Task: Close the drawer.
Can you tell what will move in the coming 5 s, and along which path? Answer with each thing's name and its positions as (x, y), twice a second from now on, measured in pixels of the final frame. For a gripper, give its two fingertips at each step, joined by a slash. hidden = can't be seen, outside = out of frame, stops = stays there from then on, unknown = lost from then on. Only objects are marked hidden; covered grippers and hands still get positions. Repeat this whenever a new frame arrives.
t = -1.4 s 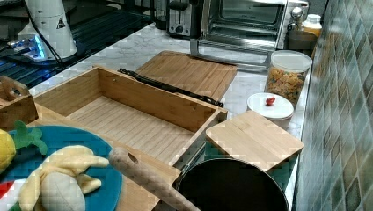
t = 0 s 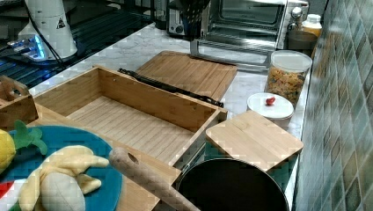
wooden drawer with black handle: (127, 118) (127, 118) (127, 118) (127, 118) (119, 124) (109, 130) (97, 138) (83, 148) (69, 158) (58, 166) (58, 166)
robot gripper: (190, 38)/(194, 38) (187, 63)/(191, 64) (182, 81)/(185, 82) (172, 89)/(175, 89) (163, 95)/(167, 96) (155, 101)/(159, 102) (145, 108)/(148, 109) (131, 116)/(135, 117) (117, 124)/(122, 125) (106, 130)/(111, 131) (106, 130)/(111, 131)

